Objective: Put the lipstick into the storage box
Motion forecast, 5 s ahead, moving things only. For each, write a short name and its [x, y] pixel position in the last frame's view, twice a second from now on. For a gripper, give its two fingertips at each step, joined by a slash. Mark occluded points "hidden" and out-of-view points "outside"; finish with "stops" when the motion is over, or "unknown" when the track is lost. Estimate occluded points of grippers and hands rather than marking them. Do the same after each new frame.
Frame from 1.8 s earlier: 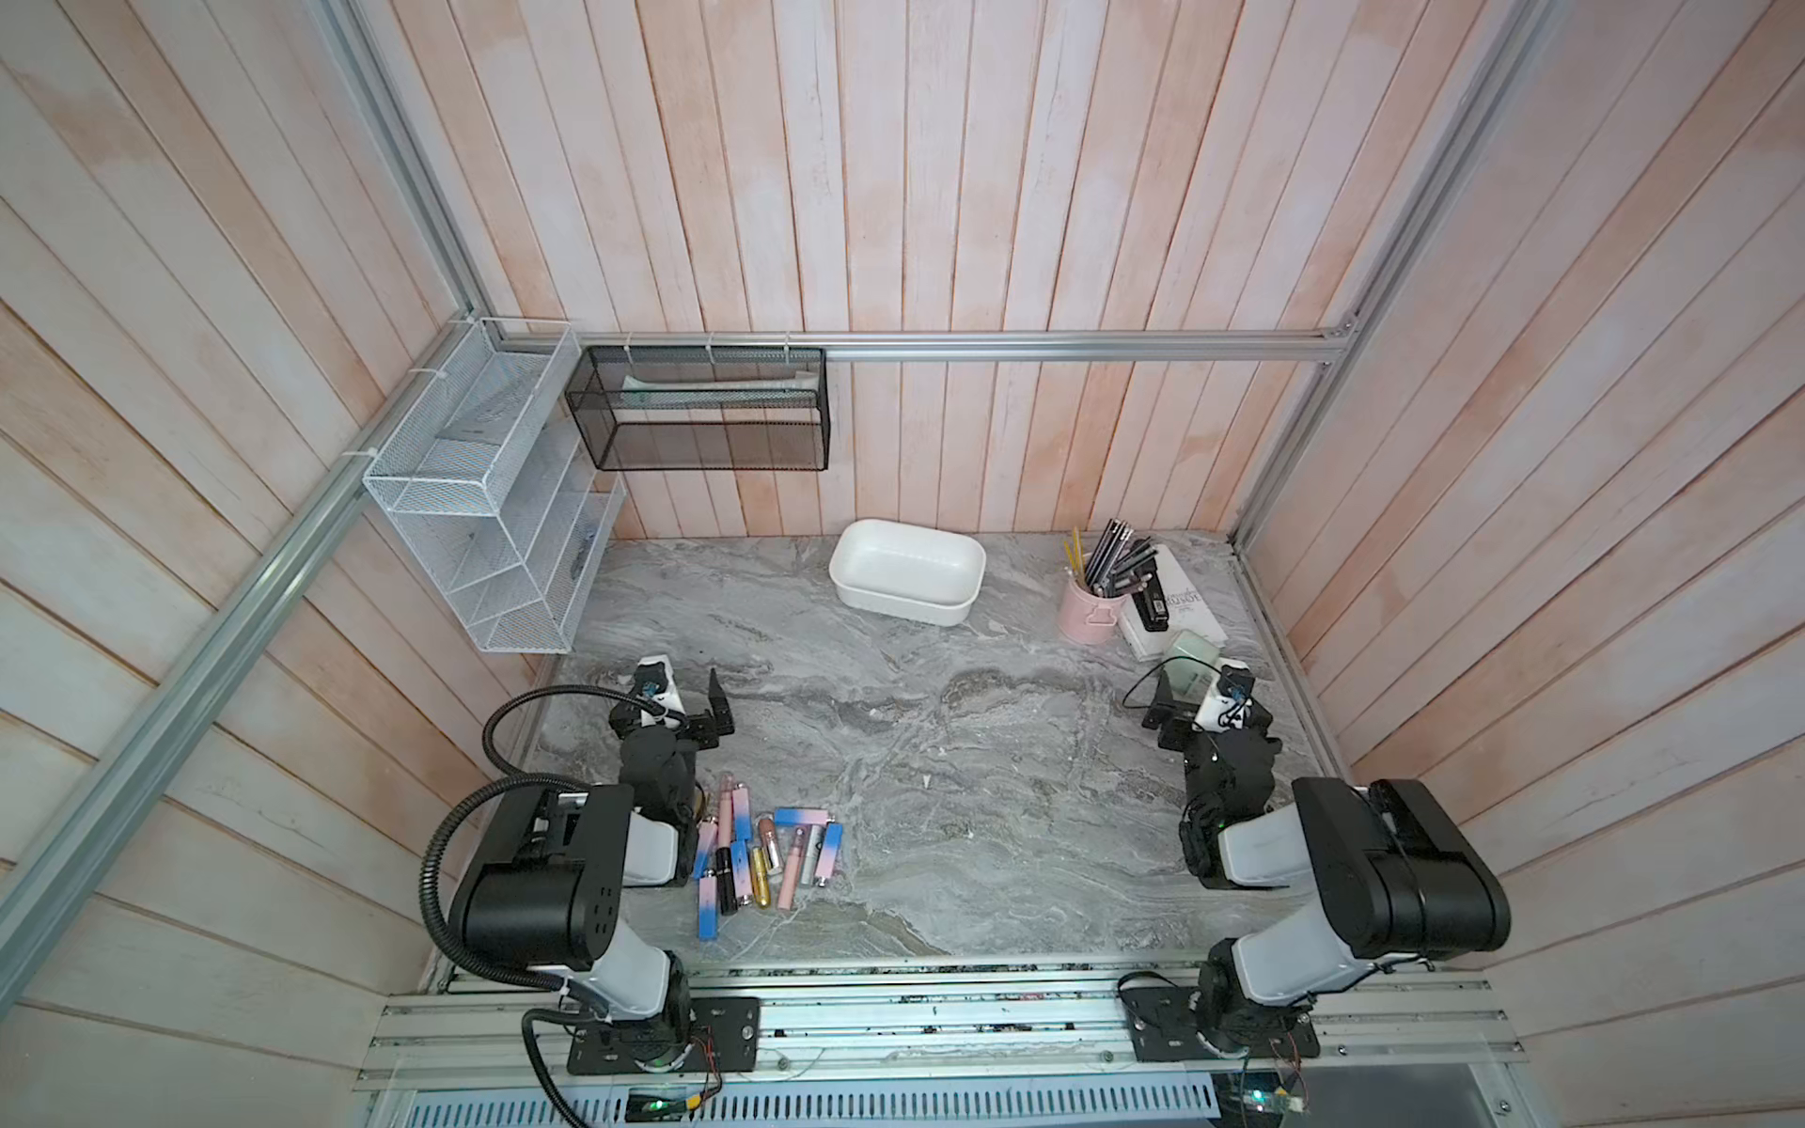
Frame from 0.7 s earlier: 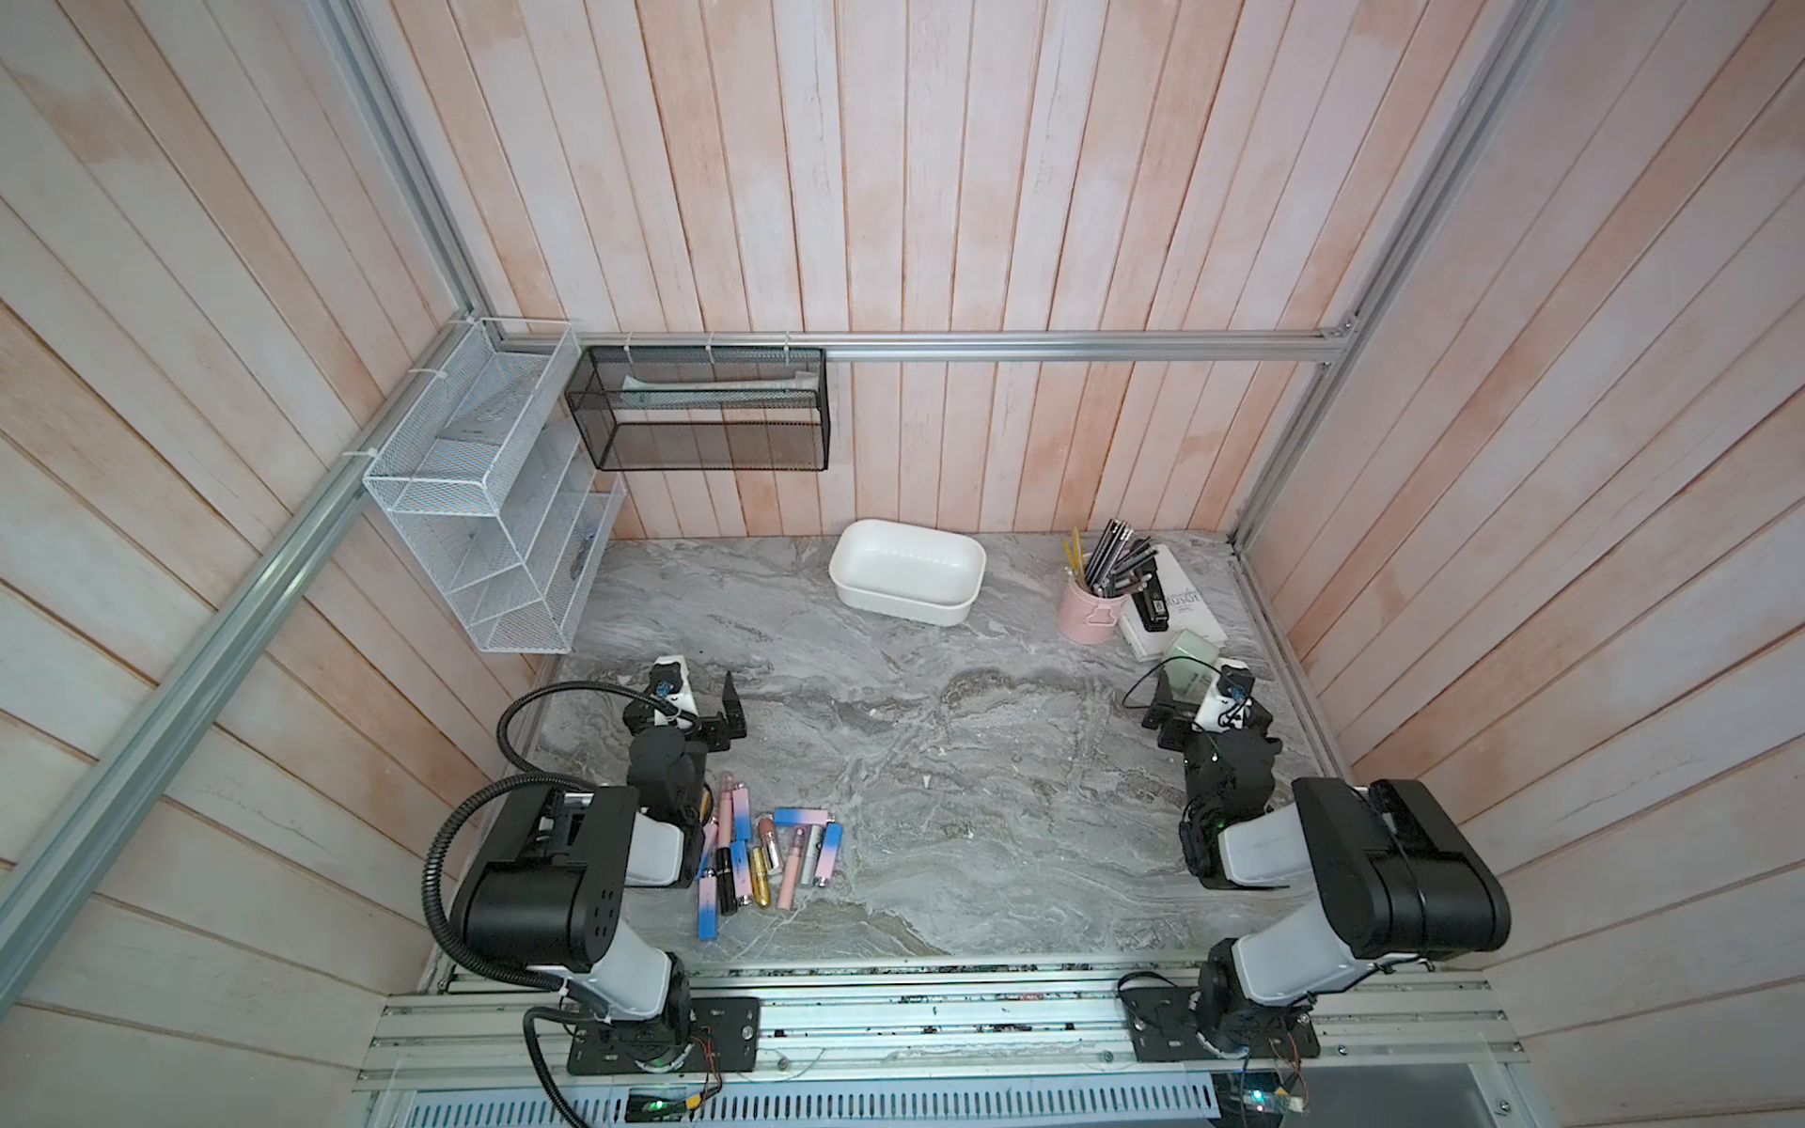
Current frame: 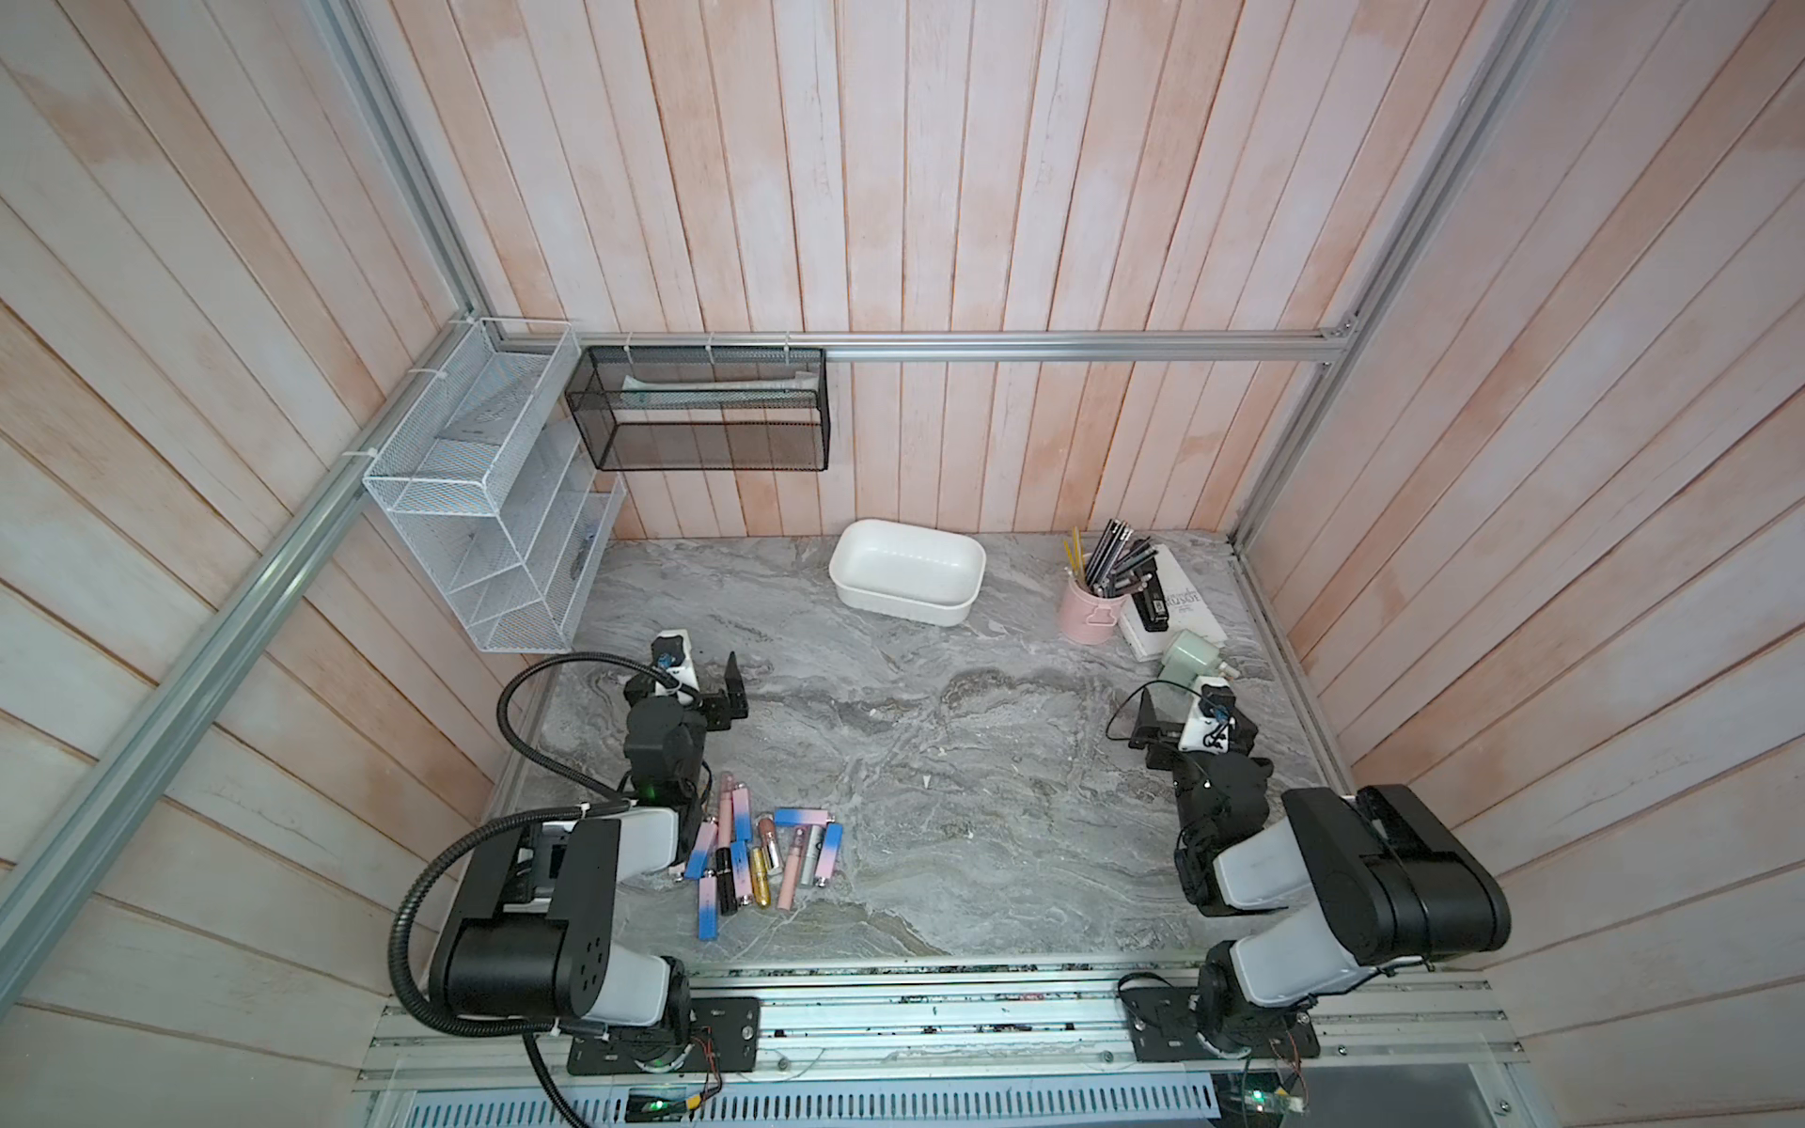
white storage box: [905, 570] [905, 570] [905, 570] [905, 572] [903, 586] [906, 670] [909, 739] stops
robot's left gripper: [662, 660]/[732, 656] [702, 600]/[773, 606] [757, 611]/[821, 619] [754, 631]/[819, 639] [752, 646]/[817, 653] [752, 664]/[816, 669] [775, 693]/[833, 695] [839, 795]/[882, 798] [834, 862]/[870, 862] [817, 865]/[859, 866] [820, 868]/[848, 869]
robot's right gripper: [1145, 691]/[1218, 697] [1044, 592]/[1116, 583] [960, 579]/[1006, 574] [957, 573]/[994, 576] [967, 585]/[970, 586] [979, 663]/[983, 663] [970, 742]/[1004, 743] [996, 684]/[1040, 686] [1018, 673]/[1063, 675] stops

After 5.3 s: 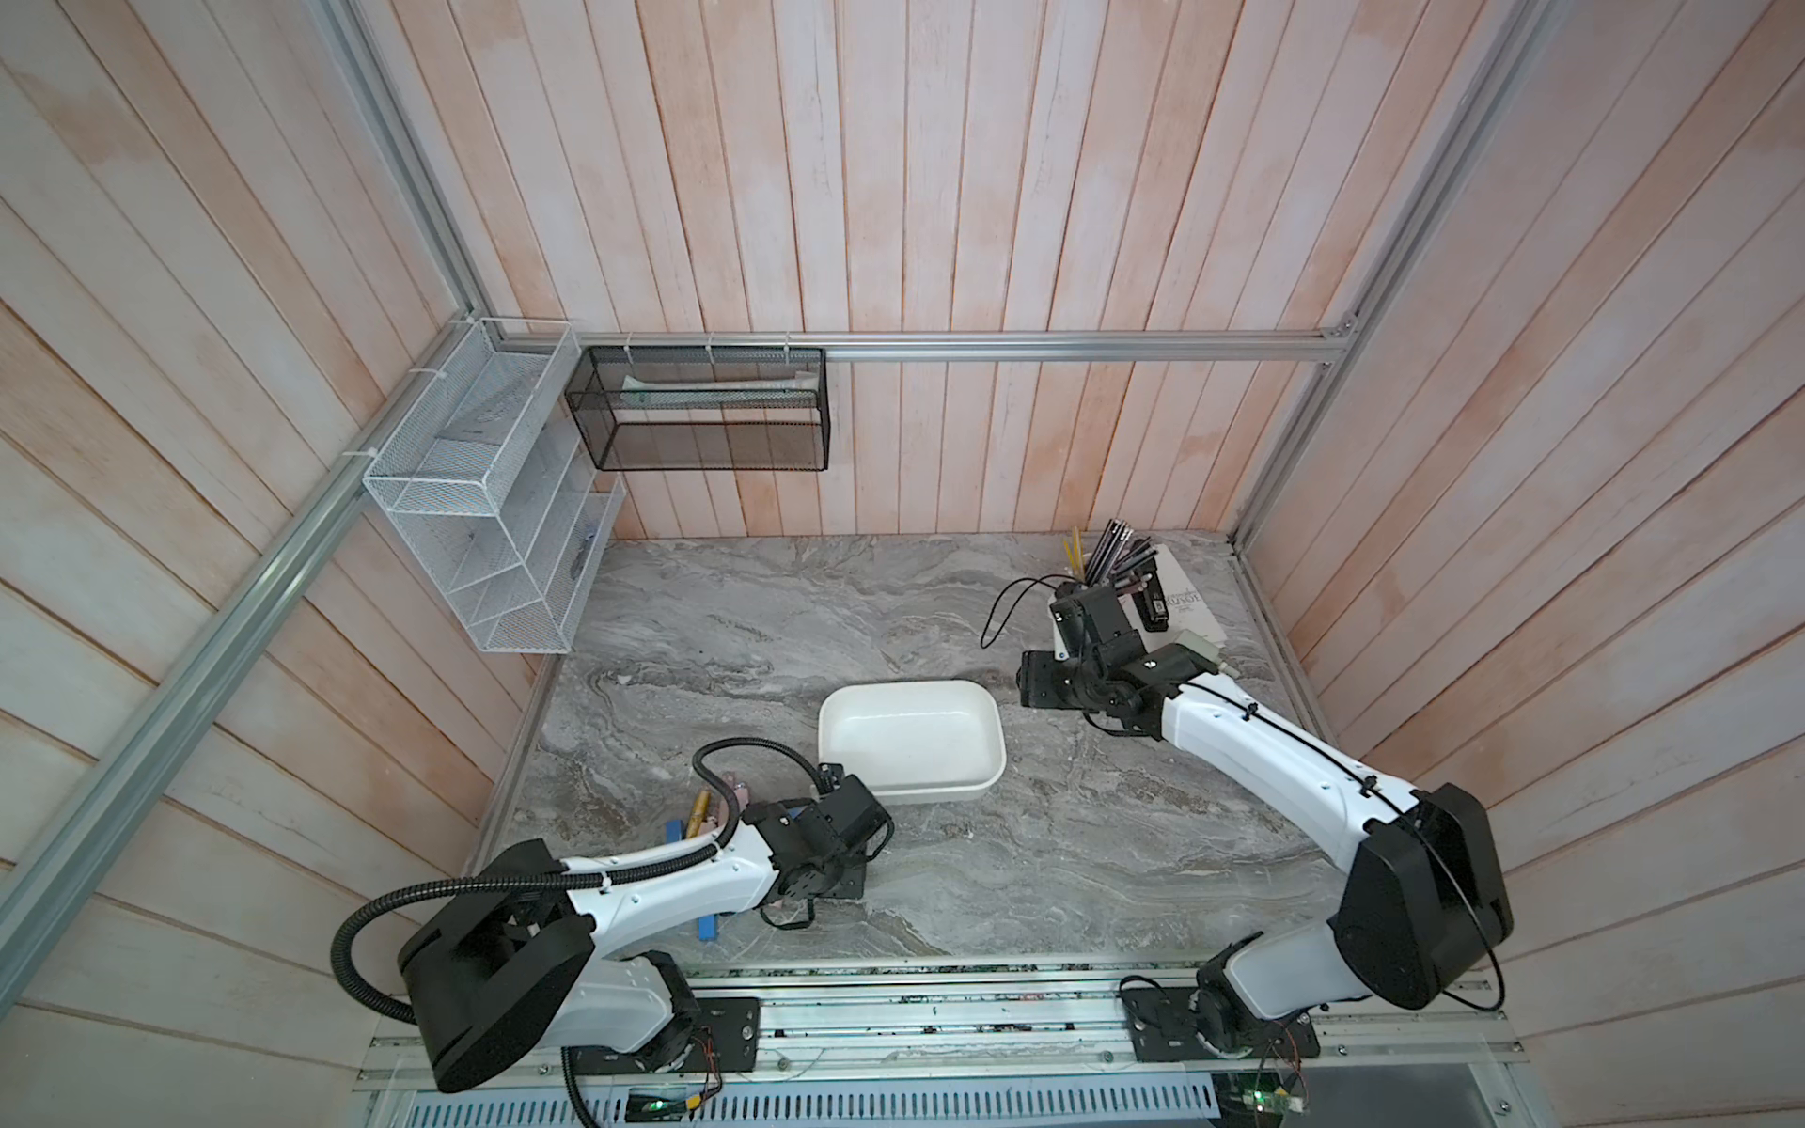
robot's left gripper: [830, 869]/[844, 869] [851, 841]/[865, 841] [880, 743]/[894, 744] [896, 747]/[909, 748] [877, 726]/[938, 732] [727, 686]/[793, 665] [701, 750]/[764, 726] [670, 794]/[737, 761] [673, 793]/[736, 758] [680, 790]/[748, 763] [681, 805]/[748, 785]
robot's right gripper: [1018, 678]/[1063, 679] [981, 704]/[1019, 702] [985, 756]/[1018, 752] [985, 769]/[1015, 765] [982, 777]/[1012, 772] [916, 799]/[945, 787] [827, 811]/[859, 799] [830, 838]/[862, 823] [846, 842]/[878, 825] [782, 849]/[817, 837] [780, 860]/[814, 850]

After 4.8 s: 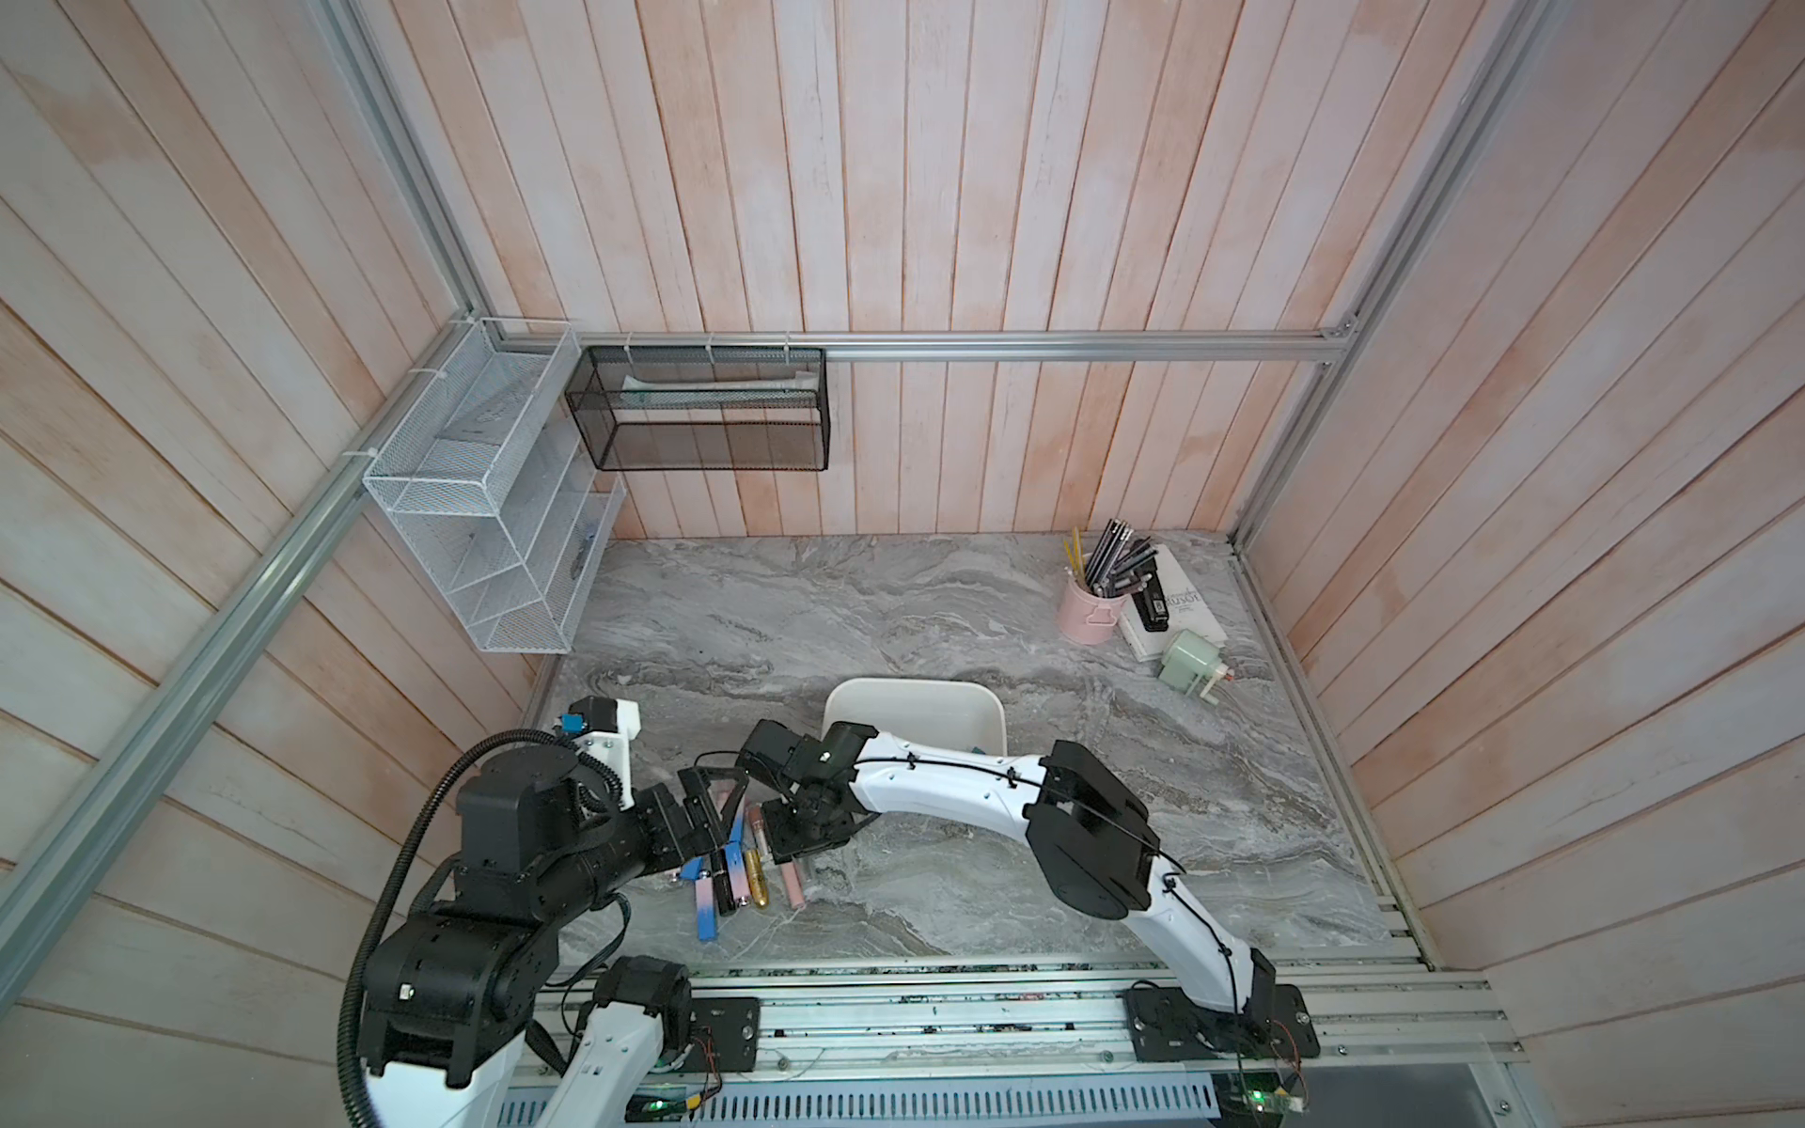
silver lipstick: [807, 854] [832, 854] [846, 857] hidden hidden hidden hidden [939, 742] hidden [945, 736] [948, 737]
robot's left gripper: [678, 798]/[746, 776] [681, 808]/[749, 788] [684, 805]/[751, 784] [684, 803]/[752, 783] [684, 806]/[751, 786] [680, 810]/[749, 791] [679, 811]/[748, 792] [685, 811]/[752, 791] [731, 824]/[786, 797] [737, 860]/[788, 823] [759, 876]/[809, 843]
robot's right gripper: [773, 856]/[807, 846] [793, 863]/[822, 854] [810, 860]/[844, 850] [826, 866]/[855, 857] [825, 863]/[850, 855] [817, 868]/[834, 863] [816, 864]/[832, 858] [872, 762]/[889, 759] [960, 733]/[975, 732] [946, 733]/[977, 732] [951, 679]/[986, 677]

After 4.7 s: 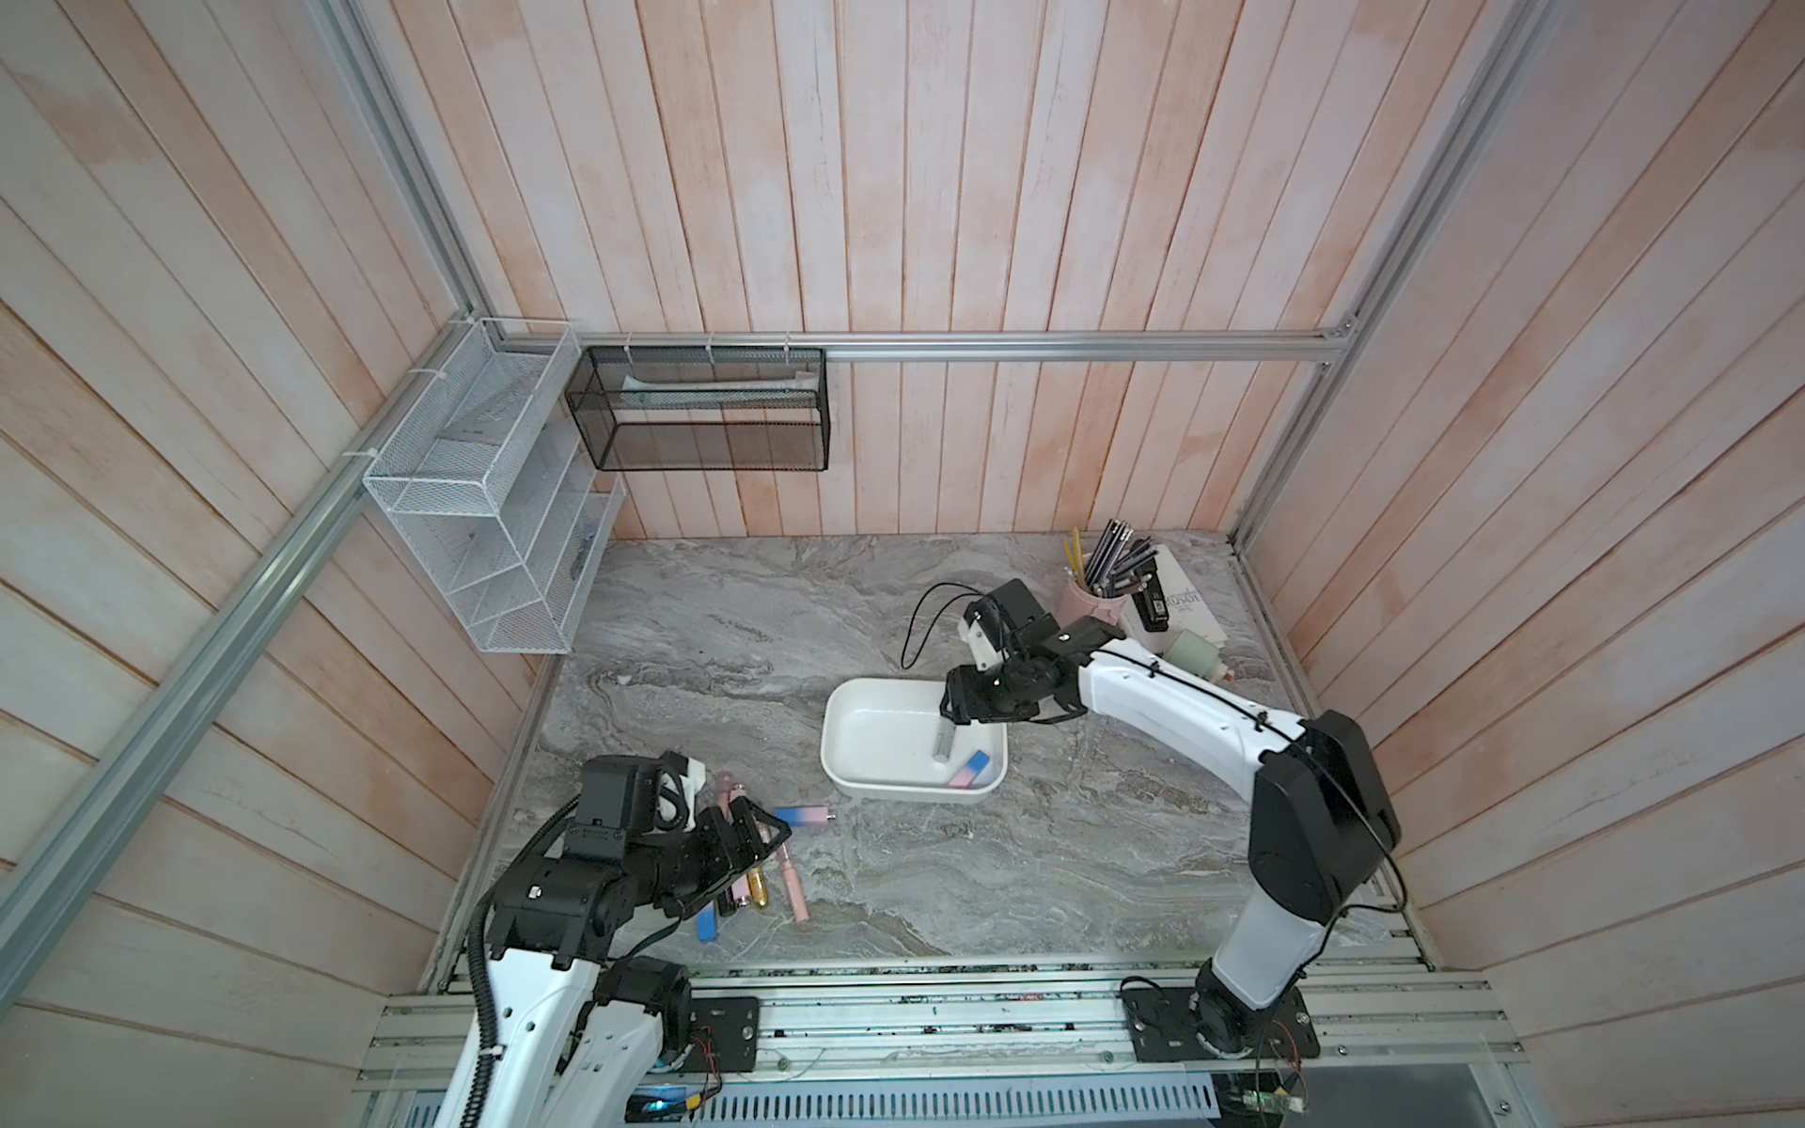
long pink lipstick: [793, 883] [793, 883] [793, 883] [793, 883] [793, 883] [797, 882] [804, 880] [829, 857] [874, 795] [907, 746] [917, 736]
robot's left gripper: [741, 869]/[789, 831] [771, 885]/[827, 855] [769, 896]/[823, 865] [780, 892]/[829, 865] [778, 895]/[824, 872] [784, 890]/[818, 874] [799, 882]/[811, 877] [826, 861]/[838, 857] [870, 778]/[882, 774] [905, 742]/[916, 740] [915, 738]/[926, 737]
robot's right gripper: [941, 711]/[977, 709] [962, 695]/[997, 693] [977, 772]/[1005, 769] [982, 783]/[1008, 779] [982, 784]/[1009, 779] [984, 787]/[1010, 783] [983, 789]/[1008, 784] [981, 795]/[1008, 788] [989, 800]/[1020, 792] [991, 797]/[1033, 788] [995, 795]/[1041, 790]

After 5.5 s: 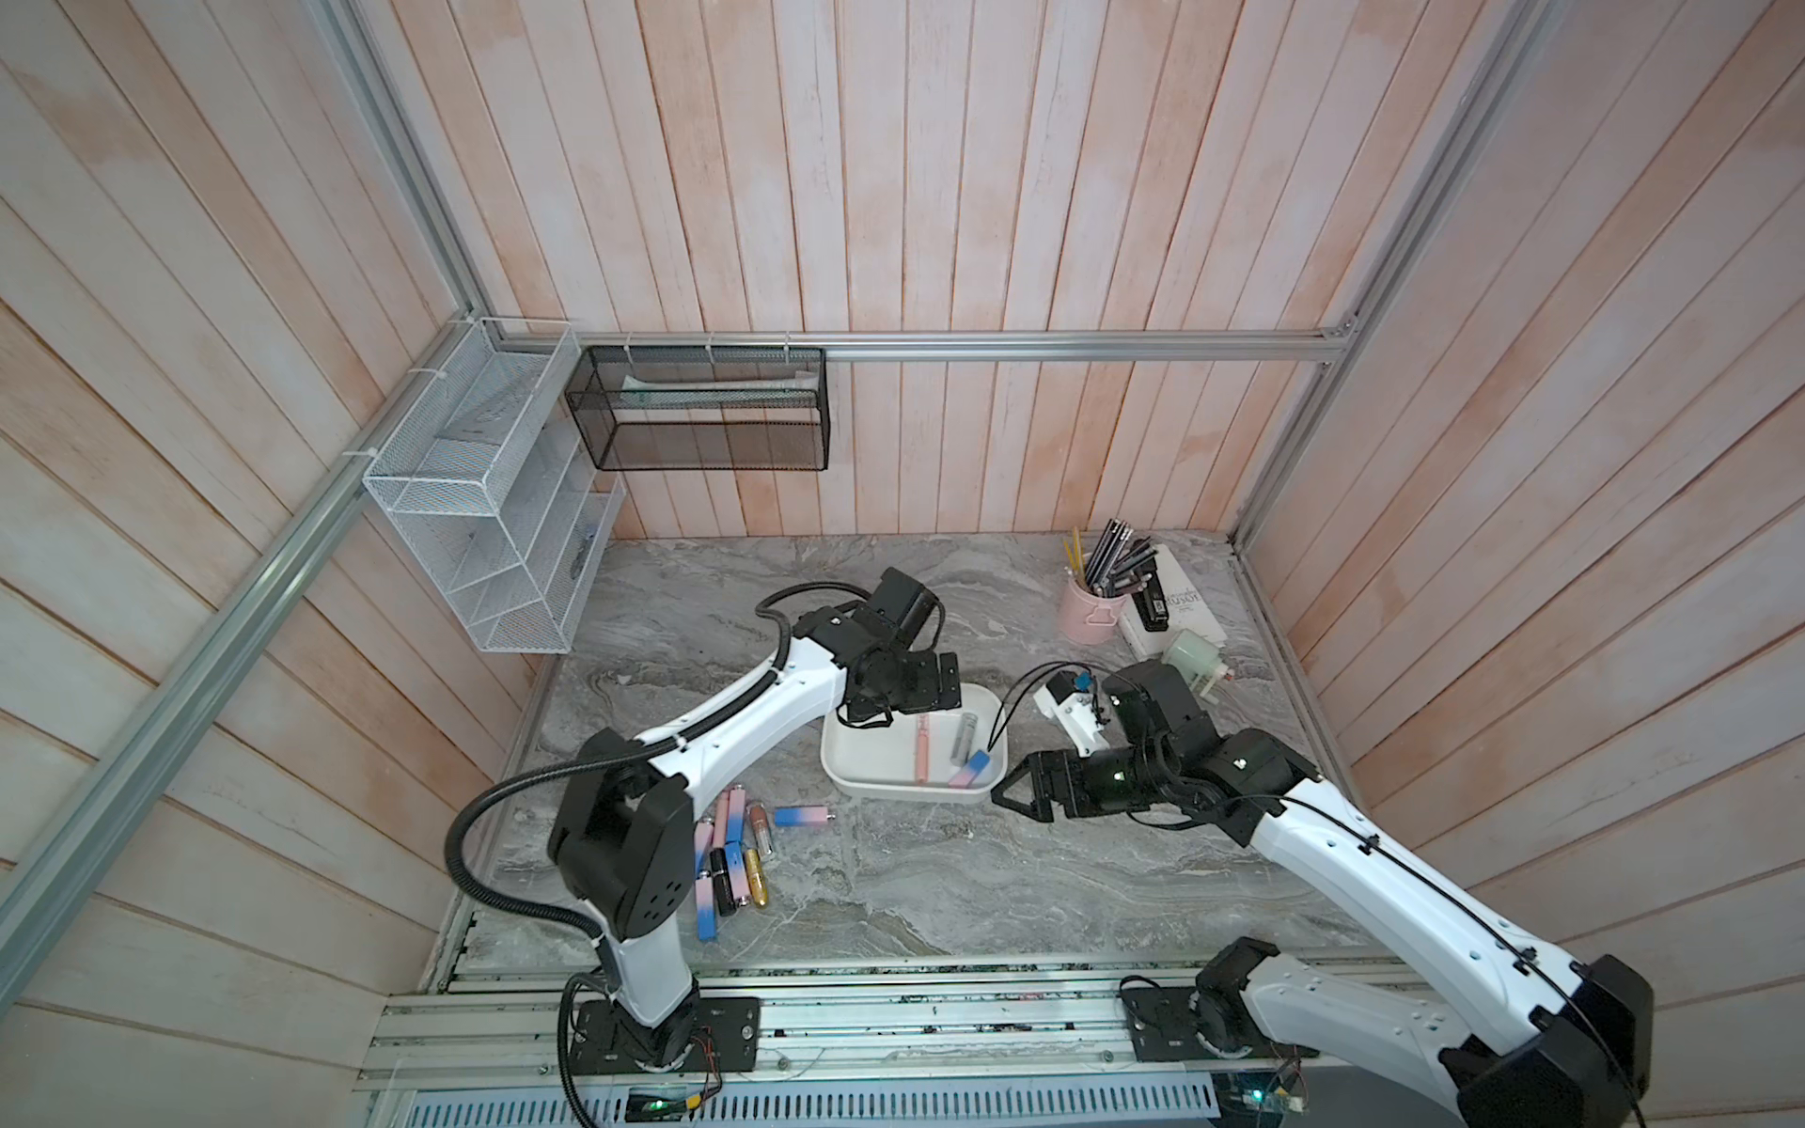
coral lipstick with silver cap: [762, 832] hidden hidden hidden hidden hidden hidden hidden hidden hidden [897, 739]
robot's left gripper: [888, 705]/[956, 695] [776, 821]/[845, 805] [750, 854]/[814, 830] [752, 838]/[808, 813] [749, 835]/[788, 817] [749, 837]/[783, 823] [761, 825]/[785, 816] [754, 843]/[780, 832] [763, 837]/[777, 832] [781, 778]/[796, 772] [873, 732]/[888, 729]
robot's right gripper: [994, 795]/[1041, 792] [986, 792]/[1030, 789] [978, 802]/[1015, 797] [946, 827]/[986, 811] stops

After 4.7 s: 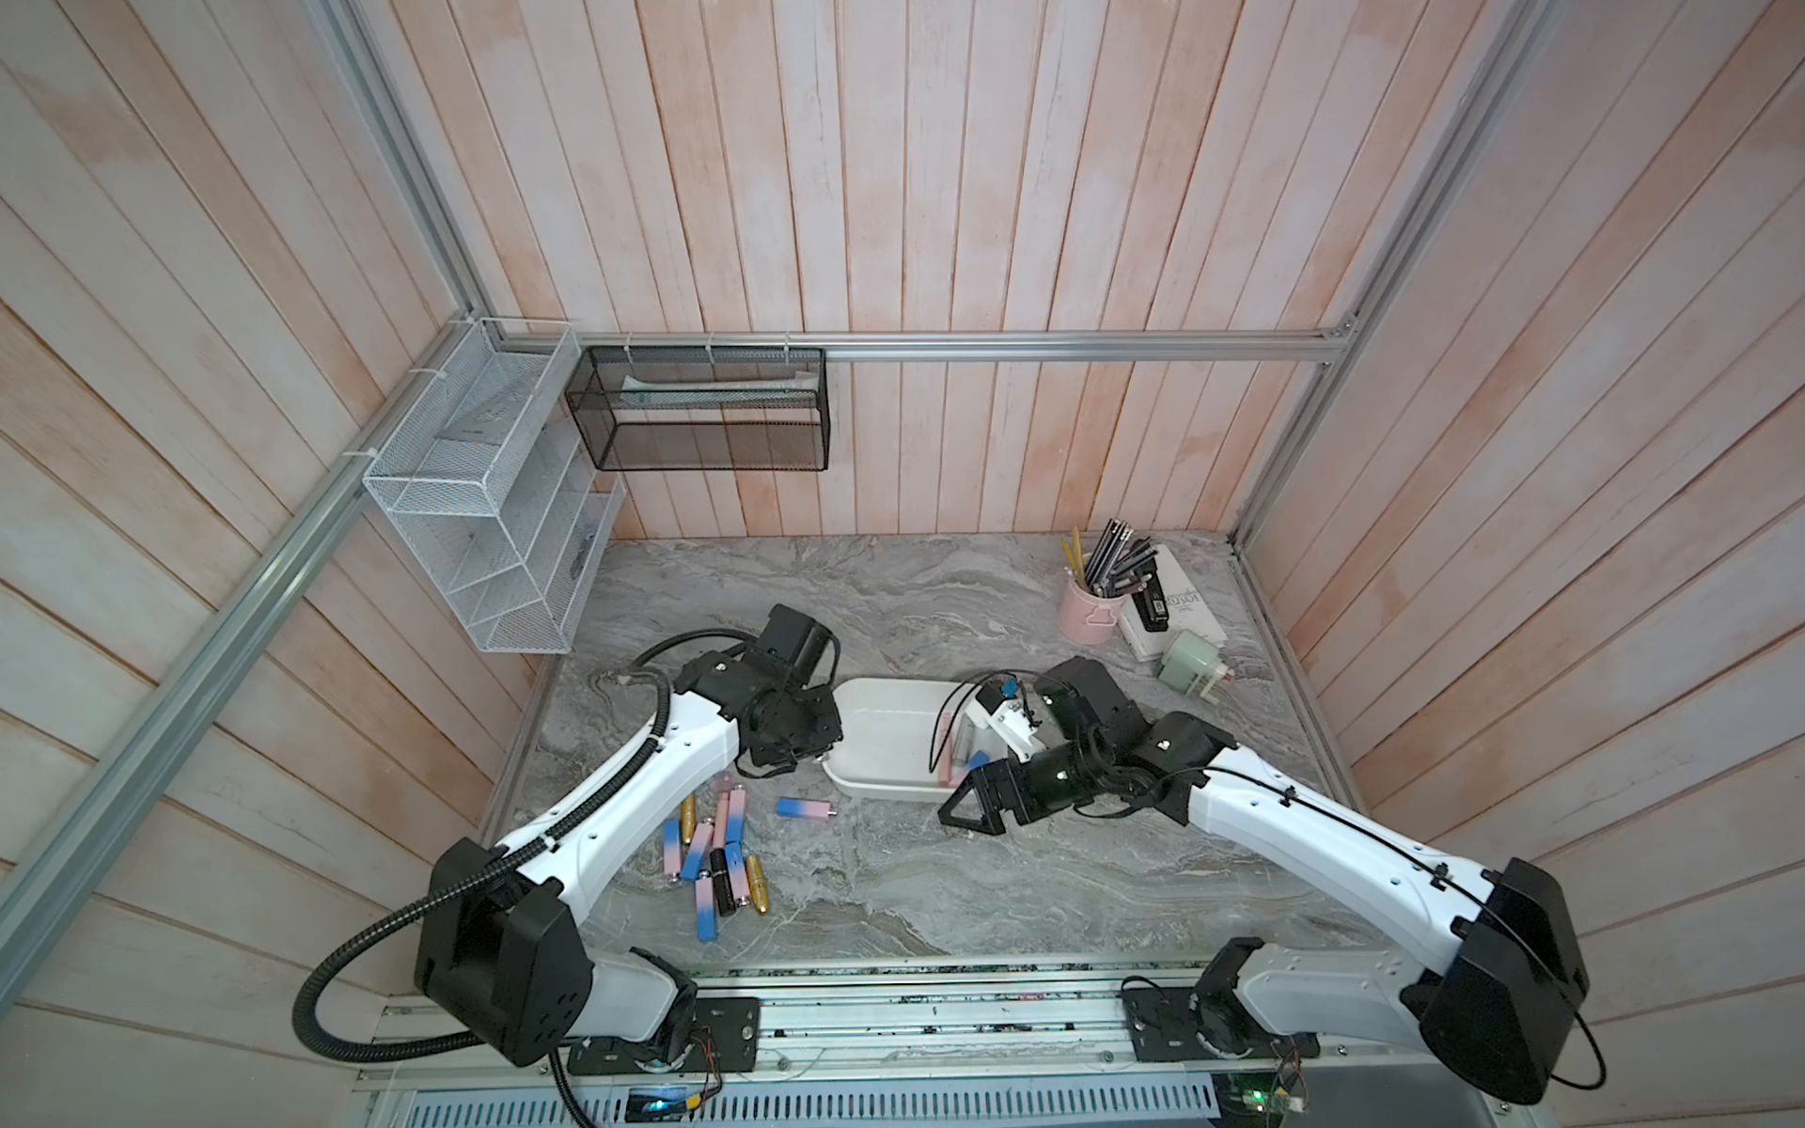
coral lipstick with silver cap: hidden [897, 739] [897, 746] [892, 752] [874, 756] stops
gold lipstick: [756, 883] [756, 883] [756, 883] [756, 883] [756, 883] hidden hidden hidden [787, 874] [823, 816] [868, 742]
robot's left gripper: [813, 742]/[828, 738] [896, 744]/[910, 741] [891, 753]/[948, 744] [836, 761]/[908, 741] [755, 892]/[828, 859] [758, 896]/[811, 869] [754, 891]/[805, 865] [759, 891]/[806, 869] [780, 880]/[795, 874] [808, 825]/[821, 820] [863, 741]/[876, 737]
robot's right gripper: [941, 816]/[985, 802] [953, 816]/[994, 799] [975, 839]/[1015, 821] [963, 884]/[1002, 860] [919, 919]/[961, 889] [907, 900]/[952, 873] [916, 873]/[961, 850] [928, 867]/[972, 845] [935, 854]/[979, 834] [937, 849]/[980, 831] [940, 823]/[982, 807]

